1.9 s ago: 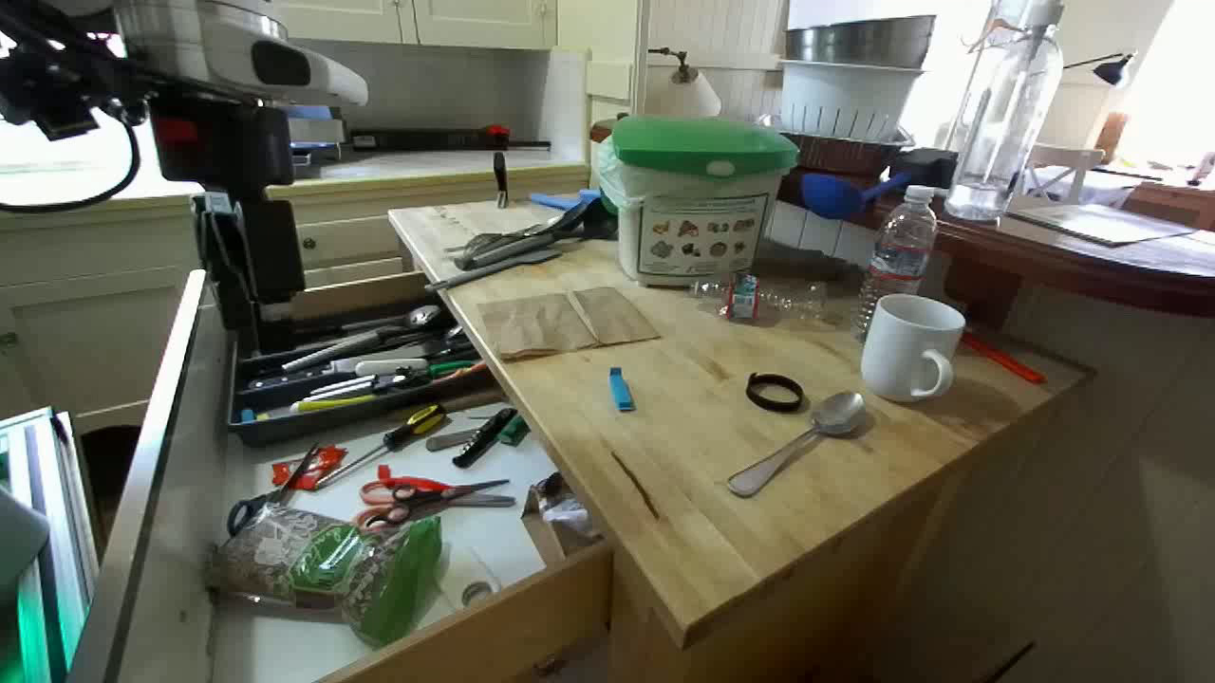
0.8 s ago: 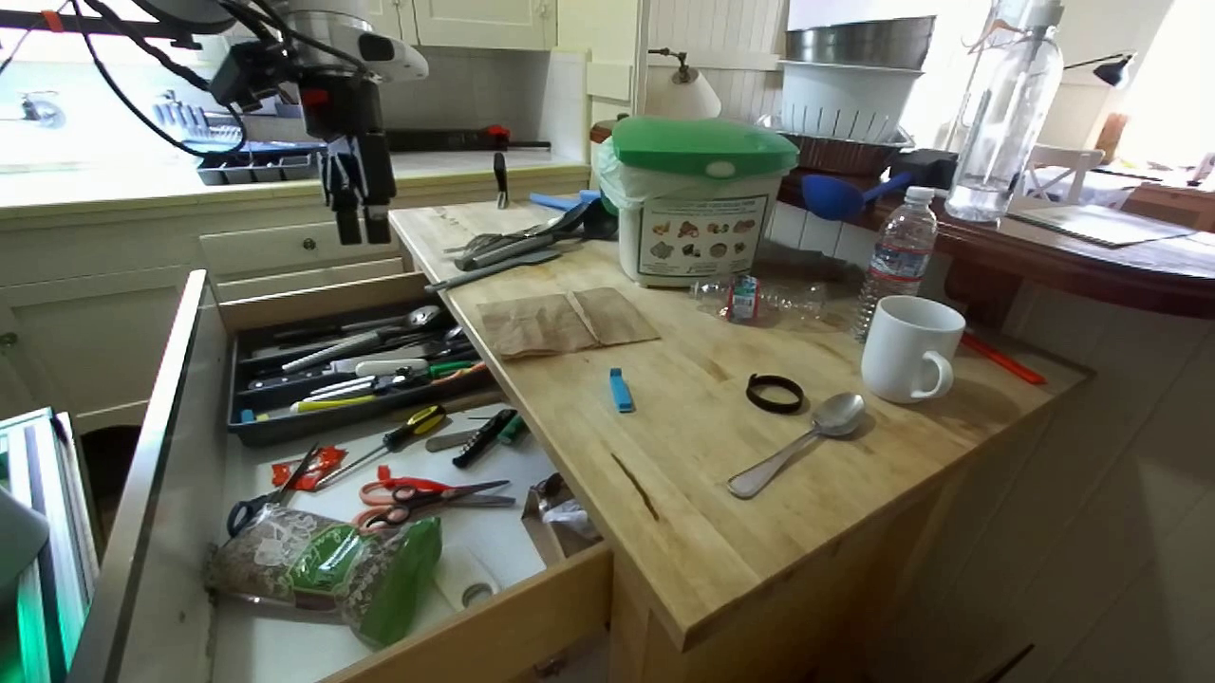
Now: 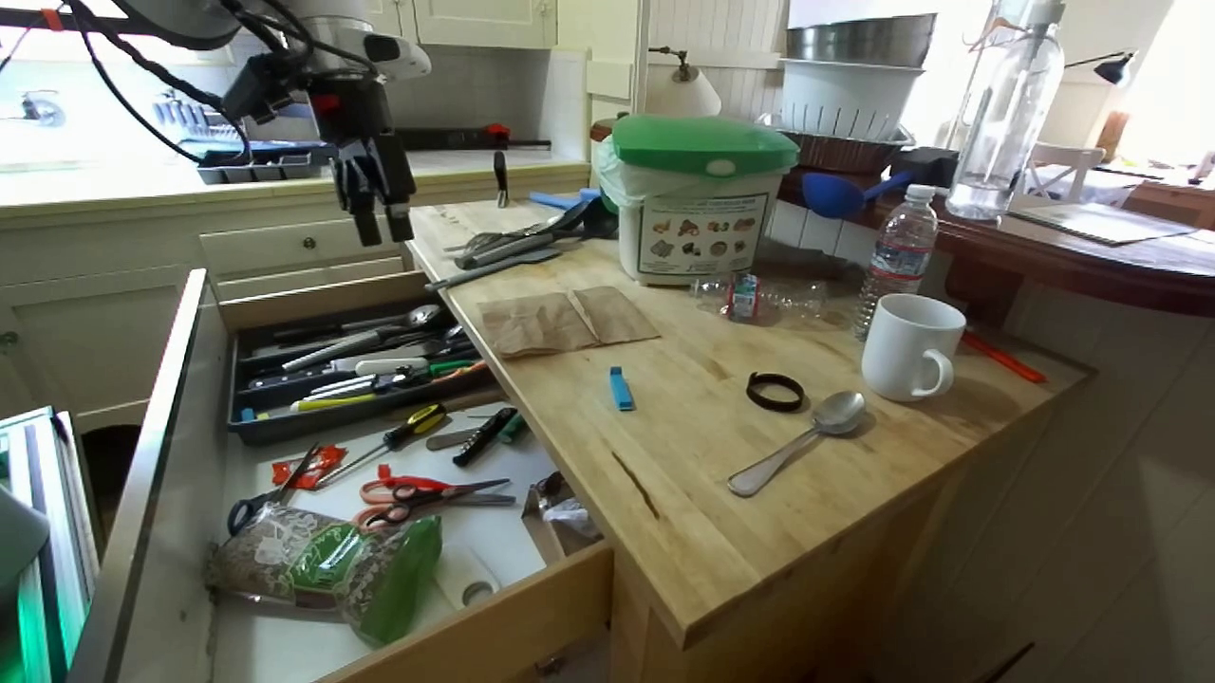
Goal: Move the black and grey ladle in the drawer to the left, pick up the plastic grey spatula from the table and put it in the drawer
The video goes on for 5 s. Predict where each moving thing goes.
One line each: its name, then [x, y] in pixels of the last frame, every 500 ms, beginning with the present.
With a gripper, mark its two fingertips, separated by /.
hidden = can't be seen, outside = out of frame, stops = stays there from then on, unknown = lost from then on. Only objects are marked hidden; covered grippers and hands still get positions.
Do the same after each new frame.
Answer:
gripper: [405, 242]/[375, 248] [399, 269]/[372, 269] [408, 278]/[384, 270] [422, 281]/[396, 272] [424, 280]/[399, 270] [391, 296]/[372, 279] [349, 312]/[337, 292] [343, 332]/[332, 308] [372, 344]/[355, 319] [395, 330]/[372, 311] [376, 326]/[351, 306]

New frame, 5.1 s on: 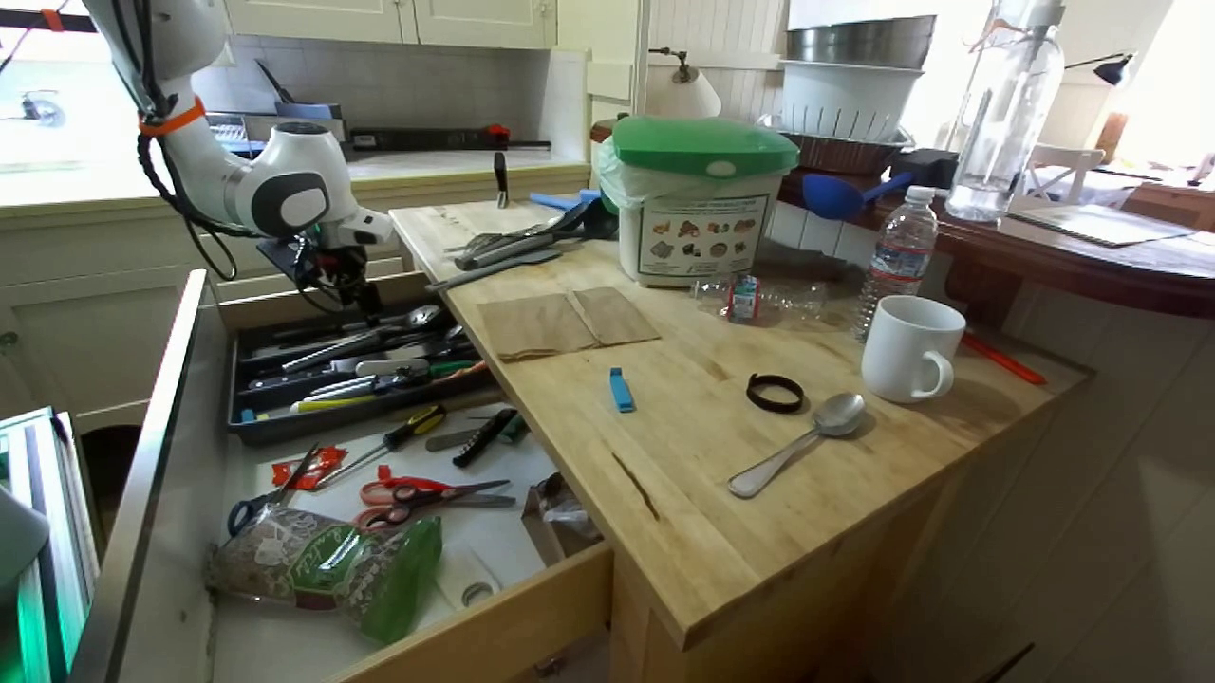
black and grey ladle: [364, 336] [364, 336] [365, 336] [366, 335] [361, 330] [357, 324] [348, 318] [346, 317] [349, 325] stops
gripper: [374, 325]/[349, 305] [365, 334]/[344, 312] [368, 339]/[349, 316] [381, 345]/[365, 327] [389, 340]/[378, 331] [381, 334]/[374, 327] [364, 322]/[359, 313] [361, 325]/[358, 314] [358, 332]/[357, 316] [336, 345]/[340, 309] [286, 346]/[300, 311]

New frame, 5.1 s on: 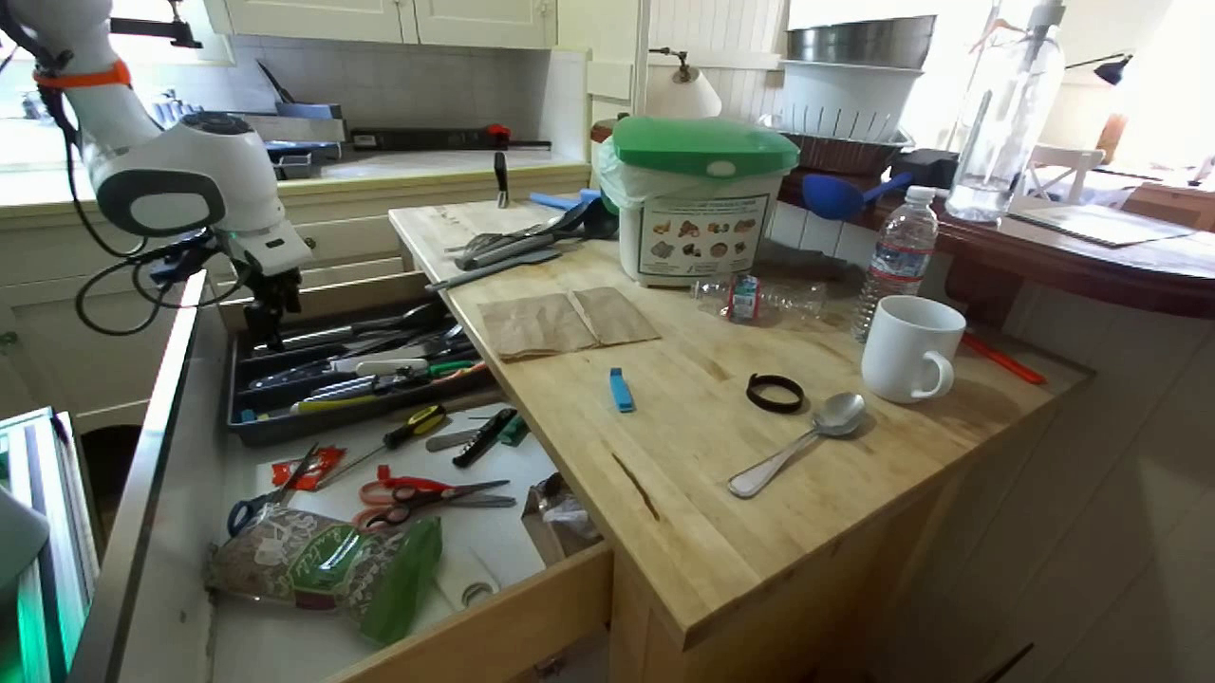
gripper: [279, 349]/[293, 314] [253, 351]/[261, 326] [229, 329]/[228, 310] [253, 310]/[249, 304] [256, 248]/[263, 254] [254, 255]/[261, 262] [333, 241]/[327, 232] [431, 220]/[401, 207] [461, 244]/[433, 226] [482, 242]/[447, 224] [520, 250]/[483, 238]

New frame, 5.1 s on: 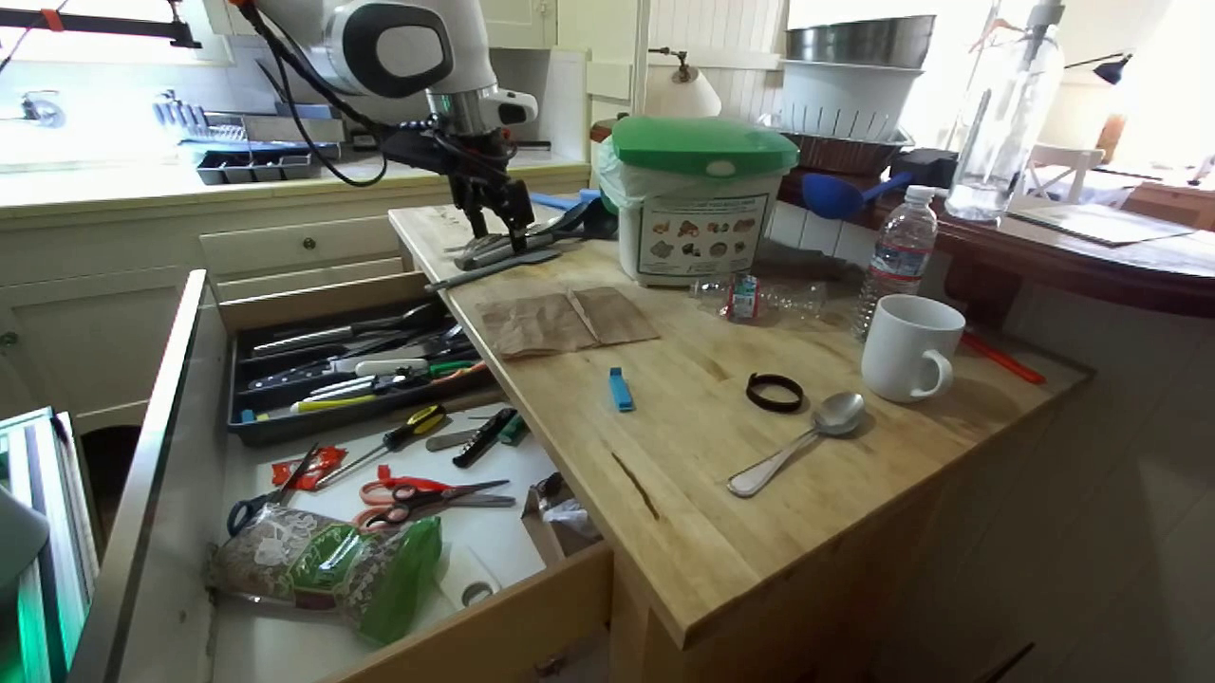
gripper: [520, 251]/[483, 239] [519, 261]/[483, 248] [521, 275]/[487, 260] [522, 267]/[489, 255] [516, 262]/[484, 252] [541, 265]/[512, 252] [528, 266]/[495, 248] [532, 268]/[498, 248] [537, 268]/[501, 249] [537, 275]/[500, 257] [529, 278]/[493, 265]

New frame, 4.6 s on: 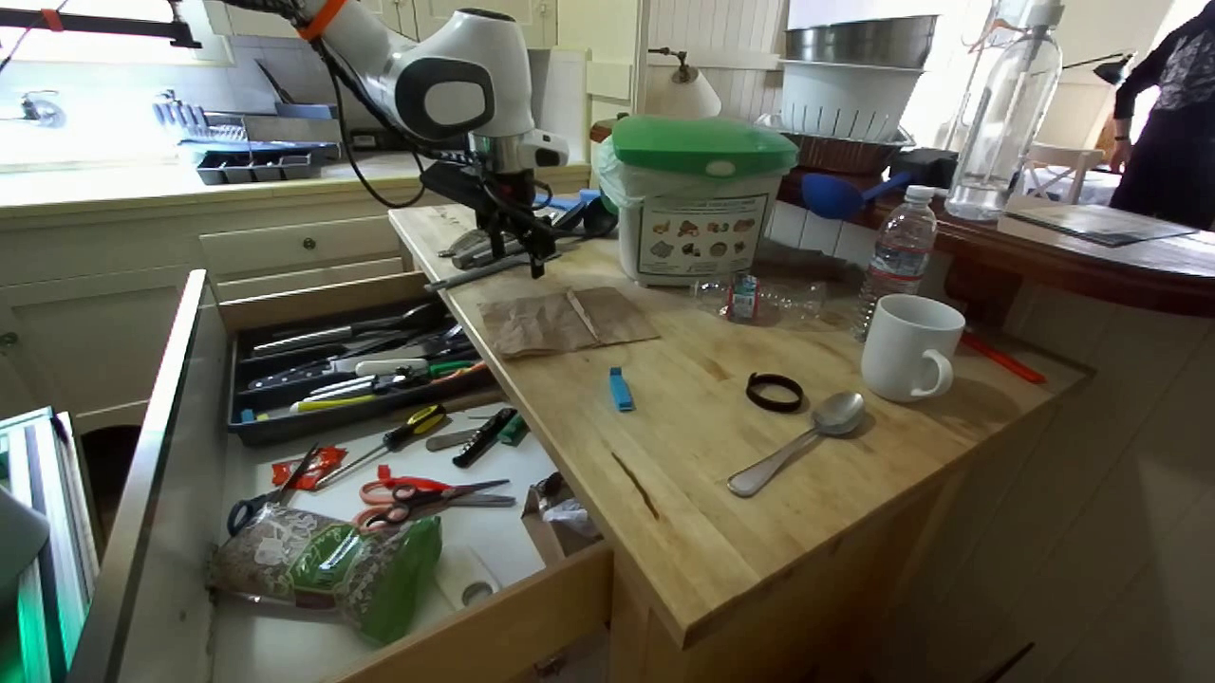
grey plastic spatula: [497, 268] [497, 268] [497, 268] [498, 268] [509, 271] [479, 226] [427, 204] [372, 209] [343, 229] [333, 248] [324, 258]
gripper: [538, 277]/[501, 260] [526, 276]/[491, 264] [515, 273]/[481, 263] [515, 277]/[491, 268] [515, 276]/[506, 272] [503, 233]/[494, 231] [438, 201]/[426, 199] [383, 210]/[368, 208] [342, 237]/[325, 234] [347, 256]/[331, 253] [338, 259]/[323, 256]

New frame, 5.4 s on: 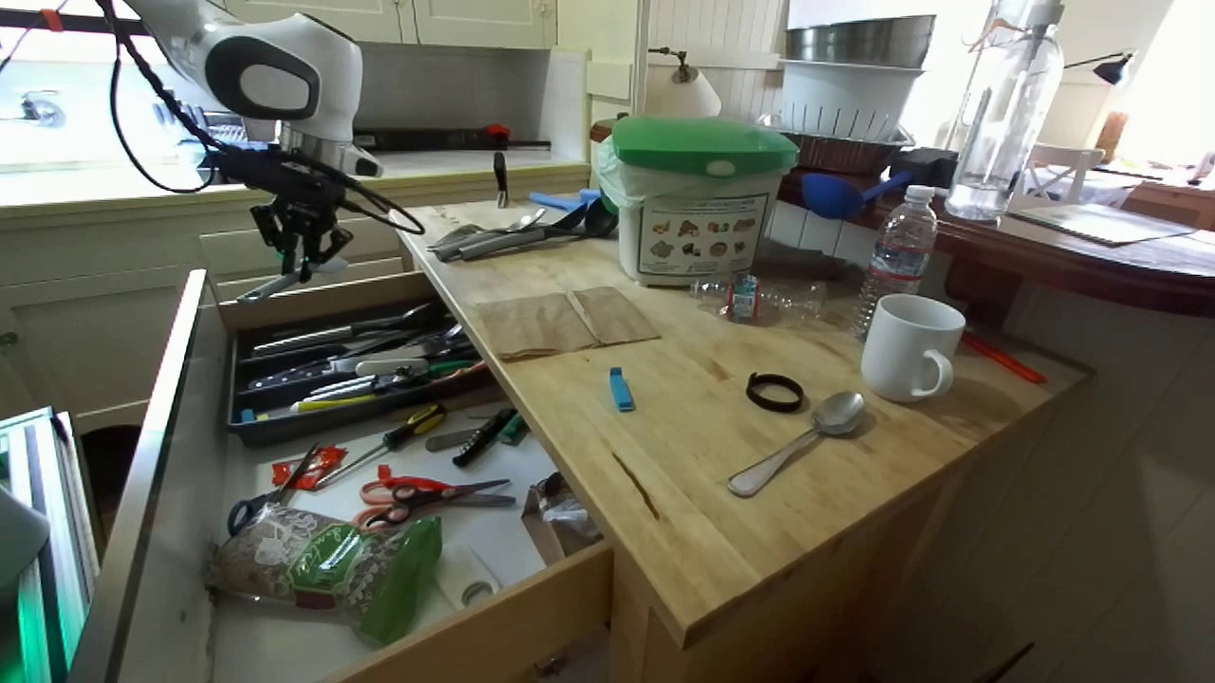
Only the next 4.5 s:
grey plastic spatula: [294, 279] [305, 285] [312, 290] [316, 291] [325, 294] [339, 307] [349, 319] stops
gripper: [305, 282]/[290, 278] [304, 301]/[293, 295] [318, 298]/[308, 291] [329, 292]/[320, 285] [329, 297]/[324, 289] [341, 309]/[337, 301] [357, 322]/[353, 315] [364, 323]/[352, 307] [346, 308]/[323, 278] [358, 291]/[336, 259]

